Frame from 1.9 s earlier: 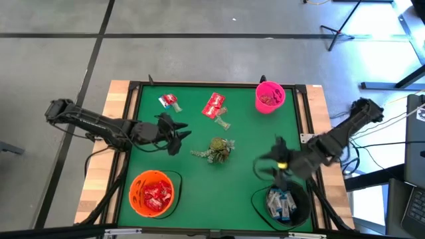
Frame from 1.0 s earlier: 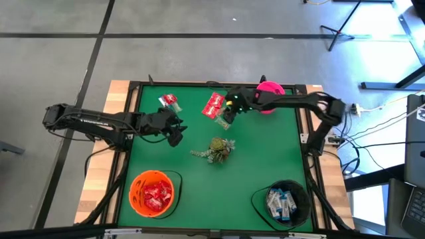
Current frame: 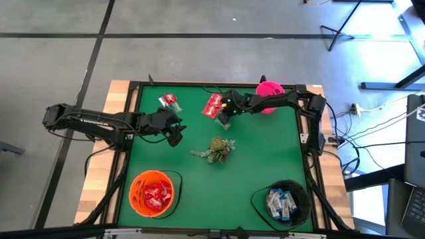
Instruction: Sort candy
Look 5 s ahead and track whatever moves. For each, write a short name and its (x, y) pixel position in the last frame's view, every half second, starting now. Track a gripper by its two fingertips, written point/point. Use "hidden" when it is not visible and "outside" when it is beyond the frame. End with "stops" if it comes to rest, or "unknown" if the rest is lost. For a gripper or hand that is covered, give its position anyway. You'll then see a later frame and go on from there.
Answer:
clear-wrapped candy: (220, 112) (224, 108) (239, 105) (255, 101) (264, 99) stops
robot's left gripper: (183, 121)/(187, 127) (183, 121)/(186, 127) (183, 121)/(186, 127) (182, 122)/(186, 127) (183, 124)/(186, 129) (183, 123)/(186, 128) (182, 120)/(186, 124) (192, 116)/(195, 119) (203, 111)/(207, 116) (213, 107)/(217, 112) (215, 107)/(219, 112)
robot's right gripper: (222, 113)/(224, 111) (225, 111)/(225, 110) (255, 91)/(256, 91) (272, 90)/(273, 90) (277, 84)/(279, 84) (275, 87)/(281, 84) (259, 87)/(264, 83) (244, 111)/(246, 104) (241, 121)/(243, 114) (237, 124)/(240, 118) (229, 126)/(231, 120)

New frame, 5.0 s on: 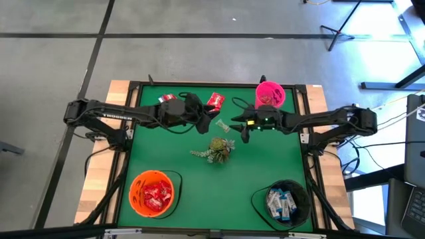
clear-wrapped candy: (223, 125) hidden hidden (223, 125) (223, 125) (224, 124) (224, 124) (237, 106) (256, 95) (261, 94) (262, 95)
robot's left gripper: (215, 107)/(219, 112) (215, 107)/(219, 112) (211, 121)/(214, 127) (182, 111)/(185, 119) (173, 114)/(176, 122) (173, 116)/(176, 123) (174, 117)/(176, 124) (173, 117)/(176, 123) (175, 118)/(178, 125) stops
robot's right gripper: (229, 126)/(231, 120) (224, 129)/(226, 124) (216, 133)/(218, 126) (220, 121)/(224, 116) (224, 125)/(227, 120) (223, 131)/(226, 125) (225, 127)/(225, 126) (236, 109)/(236, 108) (258, 98)/(259, 97) (273, 94)/(274, 93) (270, 93)/(275, 91)

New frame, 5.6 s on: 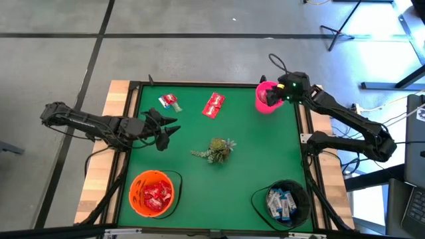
red candy packet: (216, 100) (216, 100) (216, 100) (216, 100) (216, 101) (216, 103) (218, 106) (220, 112) (234, 132) (255, 161) (274, 188)
robot's left gripper: (178, 120)/(181, 127) (177, 120)/(180, 126) (178, 121)/(181, 127) (178, 122)/(181, 128) (178, 121)/(181, 128) (178, 122)/(181, 128) (178, 123)/(181, 129) (177, 128)/(179, 134) stops
robot's right gripper: (266, 91)/(271, 88) (237, 95)/(240, 90) (216, 102)/(219, 96) (214, 101)/(220, 93) (216, 106)/(222, 99) (217, 107)/(222, 102) (222, 103)/(222, 102) (221, 108)/(222, 107) (240, 129)/(240, 127) (266, 158)/(266, 156) (276, 189)/(276, 187)

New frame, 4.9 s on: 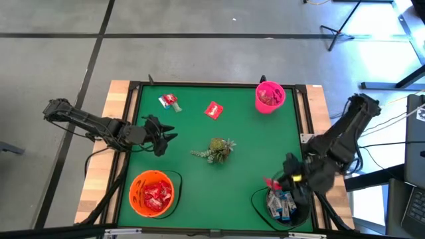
red candy packet: (272, 184) (281, 199) (282, 200) (274, 193) (232, 165) (212, 157) (211, 160) (211, 159) (211, 158) (189, 164) (167, 171)
robot's left gripper: (175, 129)/(177, 135) (174, 125)/(177, 131) (173, 124)/(177, 129) (173, 124)/(177, 129) (185, 137)/(185, 146) (203, 143)/(202, 152) (202, 152)/(201, 161) (207, 155)/(205, 164) (207, 159)/(207, 159) (197, 158)/(197, 158) (163, 164)/(163, 164)
robot's right gripper: (275, 186)/(275, 184) (287, 205)/(287, 204) (287, 205)/(287, 204) (276, 195)/(276, 193) (236, 169)/(236, 167) (215, 160)/(214, 158) (213, 162)/(212, 161) (212, 160)/(211, 159) (212, 158)/(211, 156) (215, 157)/(213, 147) (218, 143)/(219, 130)

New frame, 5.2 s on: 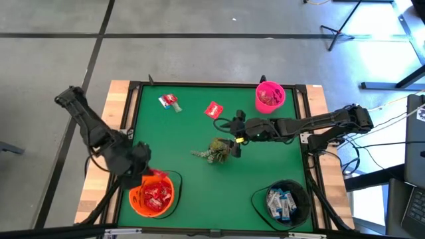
red candy packet: (158, 173) (153, 181) (153, 183) stops
red candy packet: (214, 110) (214, 110) (214, 110) (214, 110) (214, 110) (214, 111) (214, 113) (216, 113) (220, 116) stops
robot's left gripper: (153, 174)/(153, 174) (145, 184)/(145, 185) (147, 179)/(147, 186) (158, 151)/(158, 159) (168, 148)/(168, 156) (176, 138)/(176, 145) stops
robot's right gripper: (218, 140)/(220, 127) (218, 137)/(221, 125) (219, 130)/(223, 118) (215, 114)/(221, 105) (214, 111)/(219, 103) (213, 114)/(219, 106) (218, 117)/(222, 111) (222, 116)/(222, 116) (215, 113)/(215, 113) (224, 119)/(226, 115) (225, 122)/(229, 116)

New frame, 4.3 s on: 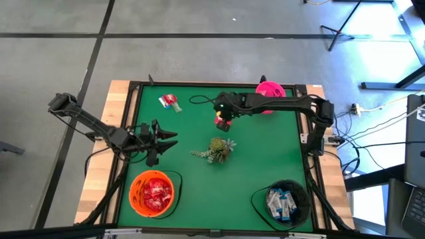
red candy packet: (222, 119) (221, 117) (221, 118) (218, 127) (217, 129) (216, 129) (218, 124) (218, 123) (221, 121) stops
robot's right gripper: (221, 114)/(222, 112) (224, 120)/(229, 114) (226, 122)/(227, 119) (222, 116)/(222, 116) (217, 125)/(218, 123) (215, 135)/(218, 126) (219, 126)/(222, 121) (219, 125)/(222, 120) (223, 122)/(225, 119) (225, 119)/(225, 119) (225, 117)/(226, 116)

